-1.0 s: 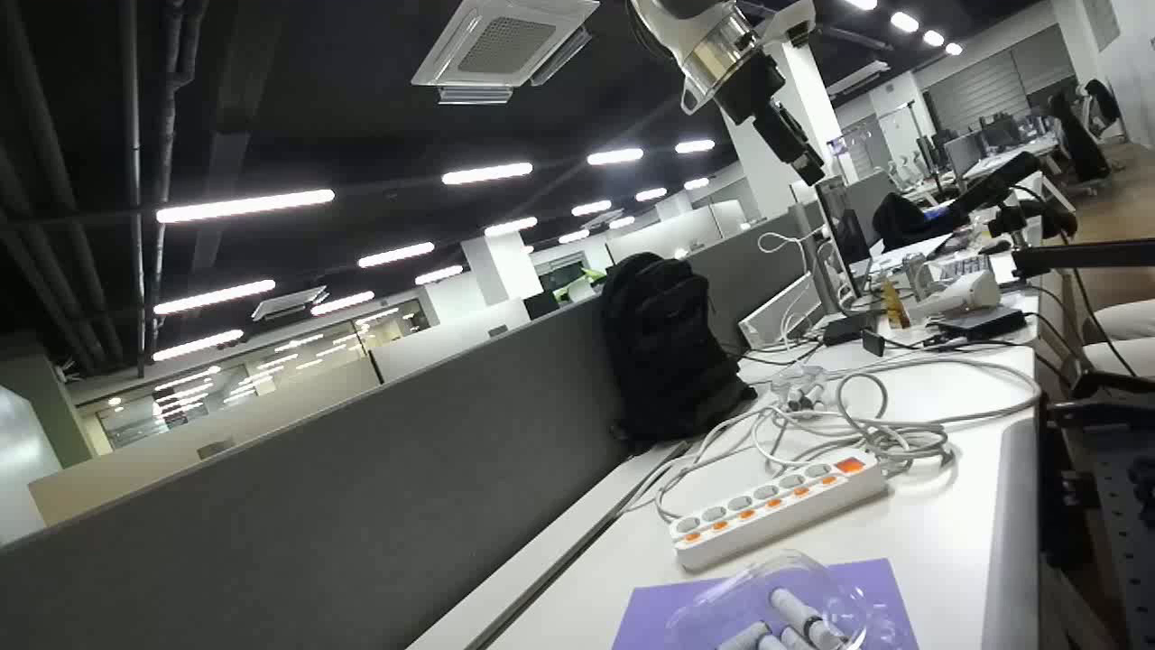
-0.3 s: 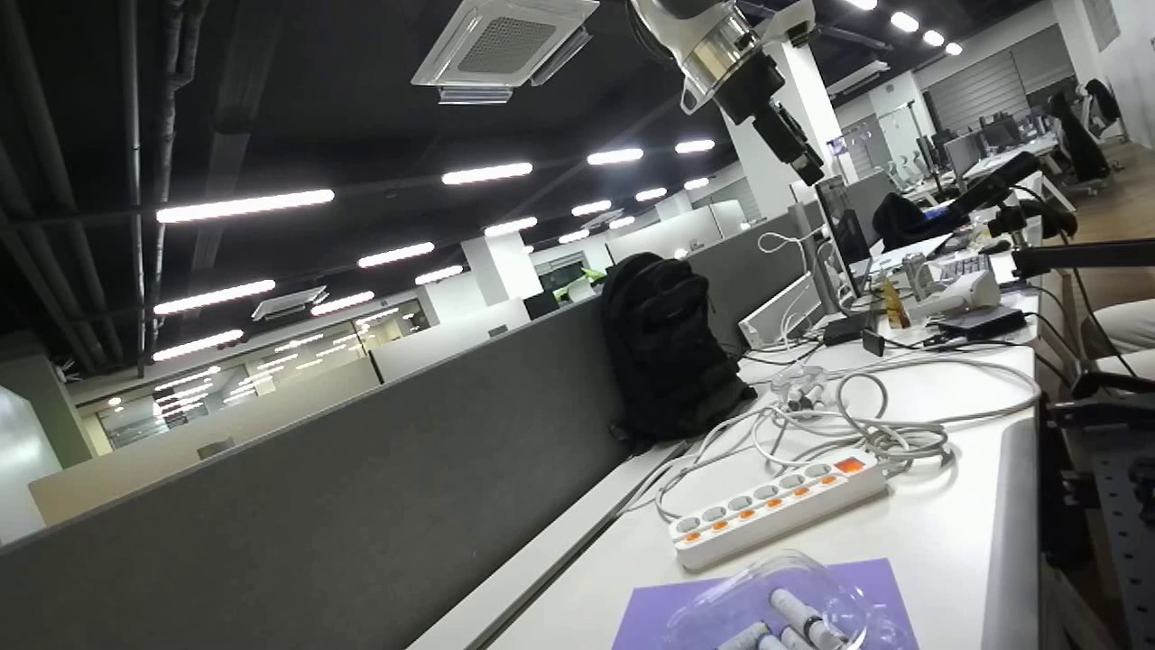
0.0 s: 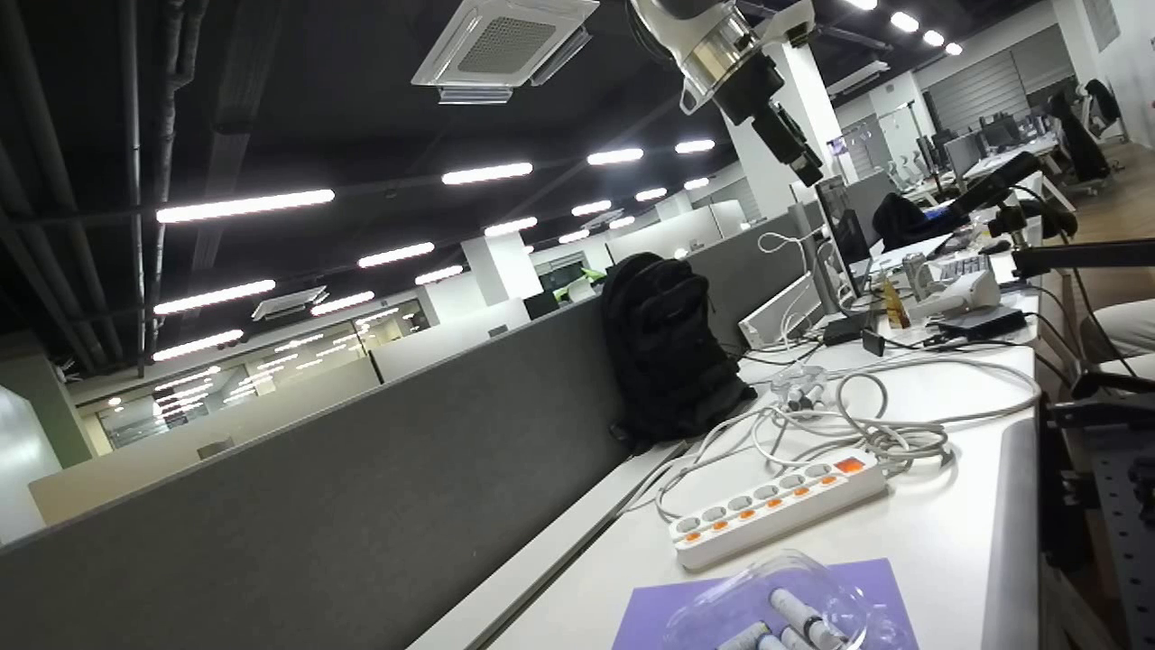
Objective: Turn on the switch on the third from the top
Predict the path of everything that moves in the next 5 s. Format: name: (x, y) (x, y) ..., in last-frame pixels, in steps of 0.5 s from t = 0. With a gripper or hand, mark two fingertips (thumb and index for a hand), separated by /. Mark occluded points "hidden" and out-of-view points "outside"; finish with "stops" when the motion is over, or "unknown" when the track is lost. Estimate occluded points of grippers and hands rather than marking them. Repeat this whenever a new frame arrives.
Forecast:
black robot gripper: (812, 184)/(821, 175) (740, 253)/(756, 230) (734, 359)/(745, 348) (733, 397)/(742, 388) (731, 435)/(739, 427) (731, 451)/(738, 445) (739, 473)/(746, 468) (746, 505)/(754, 499) (748, 516)/(757, 511) (740, 518)/(748, 513) (739, 520)/(746, 516)
human hand: outside (1146, 163)/(1145, 185) (1139, 206)/(1133, 218) (1133, 183)/(1121, 200) (1128, 161)/(1109, 182) (1136, 165)/(1117, 187) (1147, 173)/(1131, 198) (1149, 184)/(1136, 209) (1144, 190)/(1129, 213) (1137, 190)/(1119, 212) outside

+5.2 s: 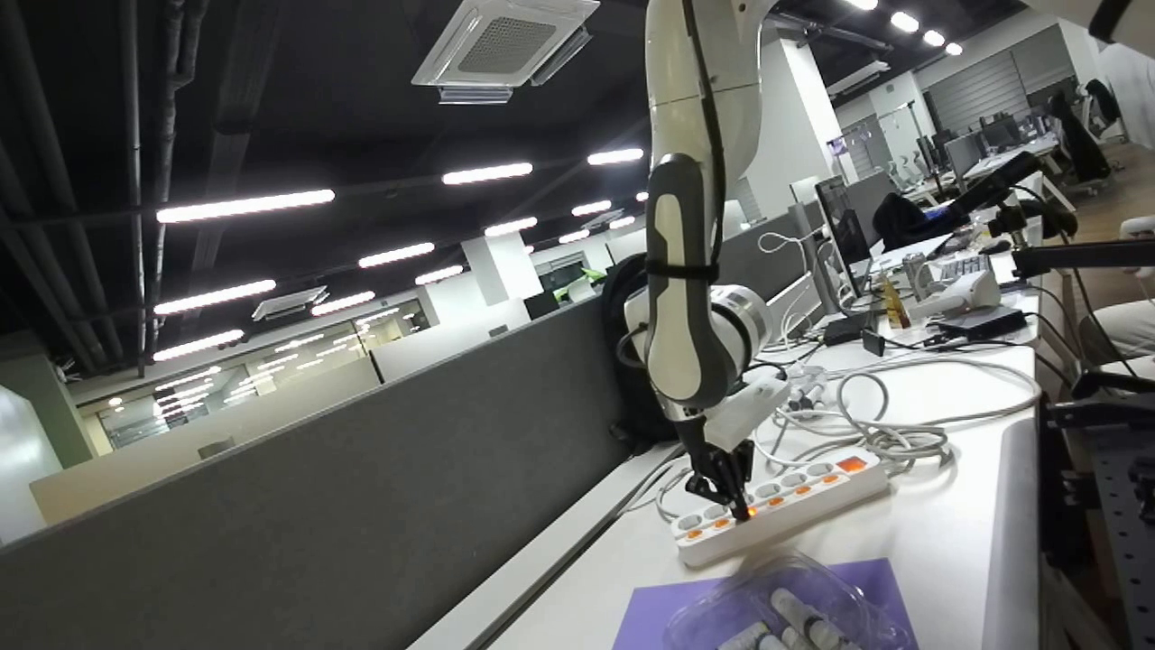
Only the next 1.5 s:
black robot gripper: (740, 522)/(747, 518) (741, 518)/(748, 514) (733, 500)/(744, 492) (722, 477)/(738, 462)

